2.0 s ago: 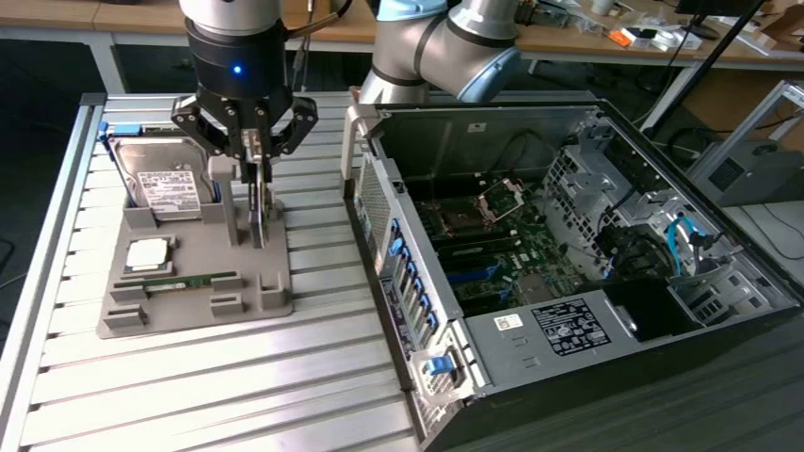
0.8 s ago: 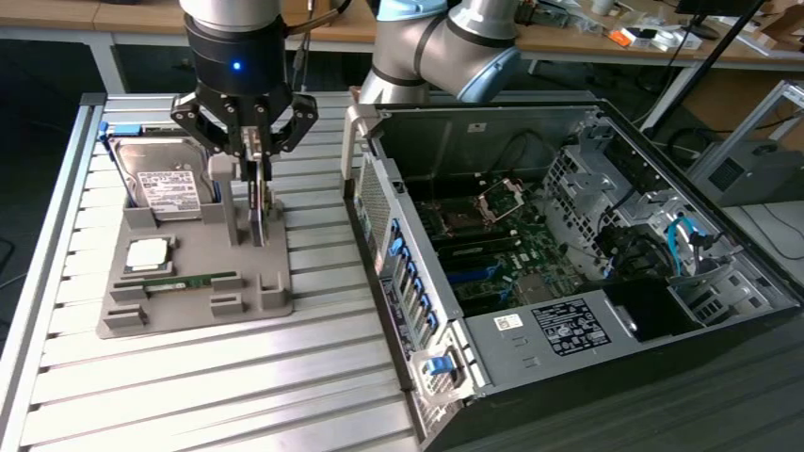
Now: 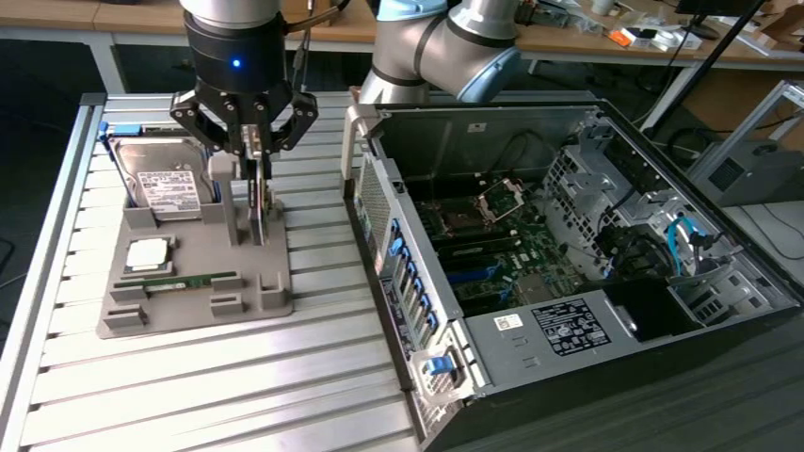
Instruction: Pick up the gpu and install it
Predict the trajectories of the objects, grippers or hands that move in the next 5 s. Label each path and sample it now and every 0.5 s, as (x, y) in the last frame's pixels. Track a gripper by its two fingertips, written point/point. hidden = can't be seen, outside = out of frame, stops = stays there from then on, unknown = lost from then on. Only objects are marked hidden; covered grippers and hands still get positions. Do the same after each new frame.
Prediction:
graphics card: (256, 190) (256, 188) (256, 187) (255, 186) (255, 184) (255, 184) (255, 182) (255, 179) stops

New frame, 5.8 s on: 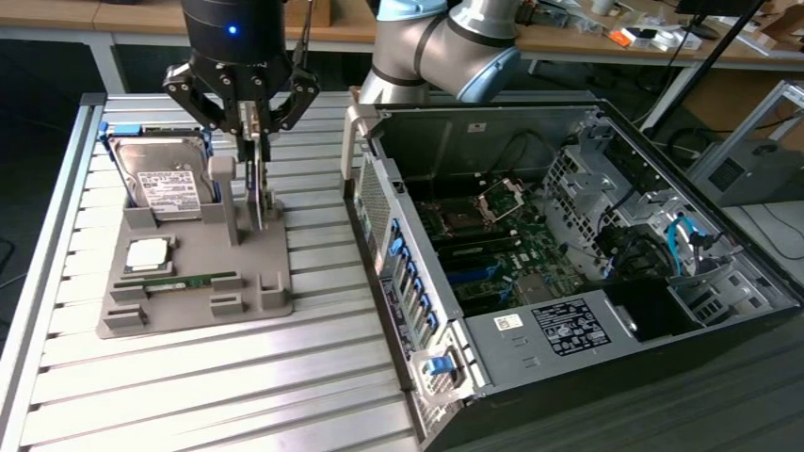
graphics card: (254, 171) (254, 170) (254, 168) (254, 166) (254, 163) (254, 161) (254, 159) (254, 156) (253, 154) stops
black two-finger gripper: (245, 161)/(261, 161) (245, 159)/(261, 159) (245, 157)/(261, 157) (245, 156)/(261, 156) (245, 154)/(261, 154) (244, 151)/(261, 151) (244, 149)/(260, 149) (244, 147)/(260, 147) (243, 145)/(260, 145) stops

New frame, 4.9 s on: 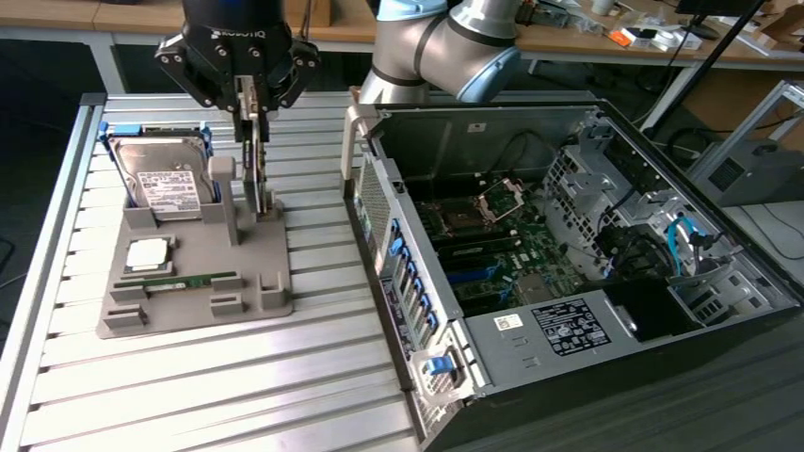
graphics card: (253, 149) (253, 147) (253, 145) (252, 141) (251, 131) (251, 127) (250, 124) (250, 121) stops
black two-finger gripper: (242, 141)/(260, 141) (242, 139)/(260, 139) (242, 137)/(260, 137) (242, 132)/(260, 132) (240, 123)/(259, 123) (240, 119)/(259, 119) (239, 117)/(258, 117) (239, 114)/(258, 114) stops

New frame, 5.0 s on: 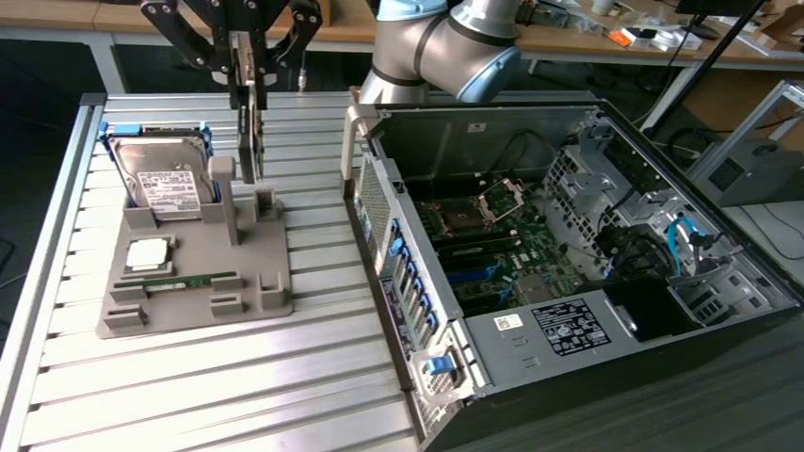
graphics card: (249, 117) (251, 117) (254, 117) (258, 118) (260, 118) (264, 118) (268, 118) (270, 118) (274, 119) (279, 119) (283, 119)
black two-finger gripper: (239, 109)/(258, 109) (240, 109)/(259, 109) (244, 110)/(262, 110) (247, 110)/(266, 110) (250, 110)/(269, 110) (254, 111)/(272, 111) (258, 112)/(276, 112) (260, 112)/(279, 112) (264, 112)/(283, 112) (269, 113)/(288, 113) (273, 113)/(291, 113)

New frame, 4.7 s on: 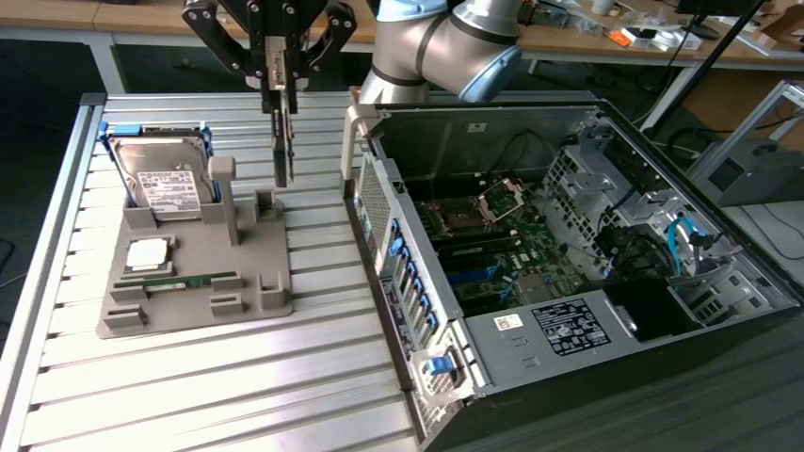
graphics card: (280, 119) (285, 119) (289, 119) (293, 119) (297, 119) (300, 119) (304, 119) (309, 119) (313, 119) (317, 119) (322, 119)
black two-finger gripper: (270, 113)/(289, 113) (275, 113)/(293, 113) (279, 113)/(297, 113) (283, 113)/(300, 113) (287, 113)/(304, 113) (290, 113)/(308, 113) (294, 113)/(312, 113) (298, 113)/(317, 113) (302, 113)/(321, 113) (305, 113)/(324, 113) (311, 113)/(330, 113)

